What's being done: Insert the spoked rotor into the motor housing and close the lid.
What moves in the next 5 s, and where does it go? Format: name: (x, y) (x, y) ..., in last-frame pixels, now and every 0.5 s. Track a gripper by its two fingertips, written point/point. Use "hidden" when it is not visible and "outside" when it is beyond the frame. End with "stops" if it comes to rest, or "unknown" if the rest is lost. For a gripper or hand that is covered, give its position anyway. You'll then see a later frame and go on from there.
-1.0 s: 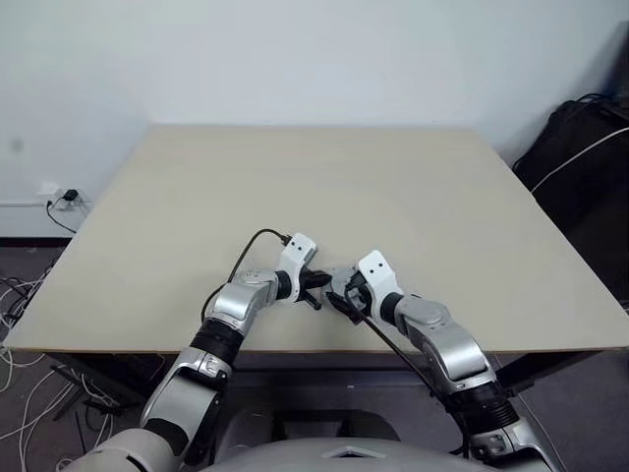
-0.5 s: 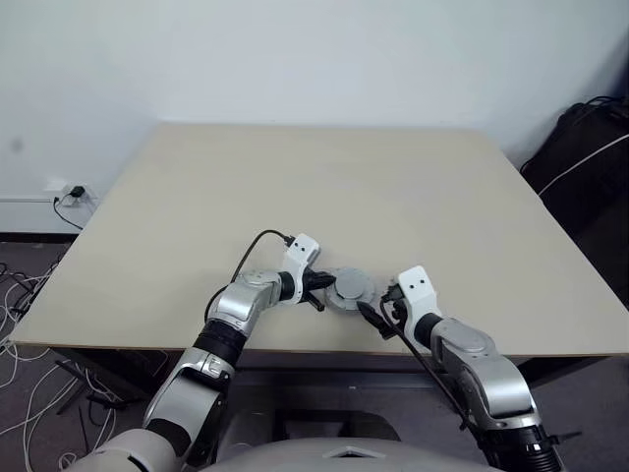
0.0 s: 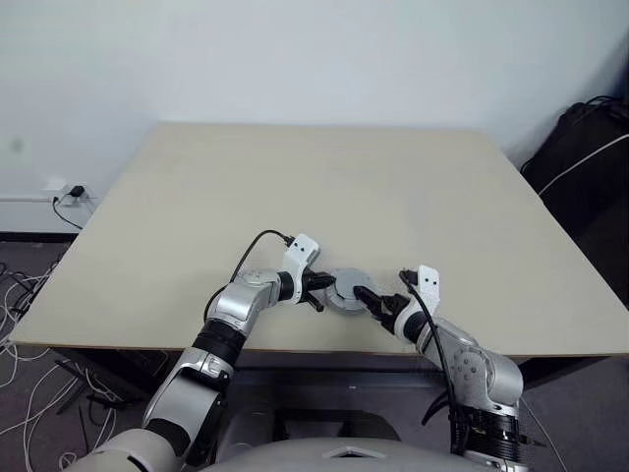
gray round motor housing with lid: (349, 290) (347, 290) (341, 290) (339, 291) (339, 291) (339, 292) (332, 284) (324, 274) (316, 264) (306, 273) (305, 280)
left gripper: (336, 279)/(323, 310) (335, 279)/(321, 309) (330, 277)/(317, 307) (329, 276)/(316, 307) (328, 276)/(316, 307) (327, 276)/(316, 308) (319, 276)/(310, 302) (309, 275)/(304, 295) (300, 274)/(298, 288) (298, 269)/(295, 291) (299, 272)/(295, 295)
right gripper: (354, 287)/(368, 303) (347, 279)/(360, 302) (346, 278)/(360, 302) (343, 283)/(355, 304) (343, 288)/(351, 305) (342, 292)/(348, 307) (336, 284)/(342, 299) (330, 273)/(335, 290) (324, 263)/(327, 280) (318, 272)/(322, 289) (316, 278)/(320, 296)

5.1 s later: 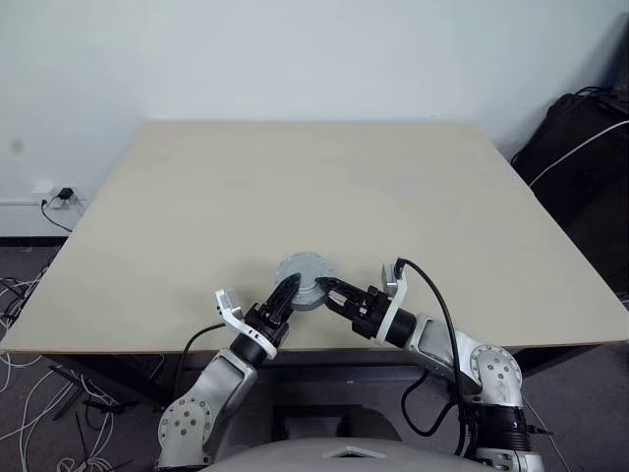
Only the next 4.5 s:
gray round motor housing with lid: (305, 281) (305, 281) (279, 263) (247, 235) (255, 220) (255, 232) (245, 242) stops
left gripper: (300, 272)/(296, 296) (299, 273)/(296, 296) (275, 256)/(273, 276) (244, 227)/(245, 245) (252, 209)/(253, 228) (254, 223)/(257, 238) (228, 257)/(250, 258) (199, 289)/(242, 289) (199, 273)/(242, 273) (201, 277)/(243, 276)
right gripper: (316, 279)/(320, 297) (316, 274)/(322, 296) (324, 277)/(341, 288) (336, 283)/(367, 275) (342, 277)/(377, 264) (345, 281)/(380, 270) (348, 283)/(384, 274) (373, 273)/(414, 271) (389, 279)/(432, 278) (381, 274)/(424, 273)

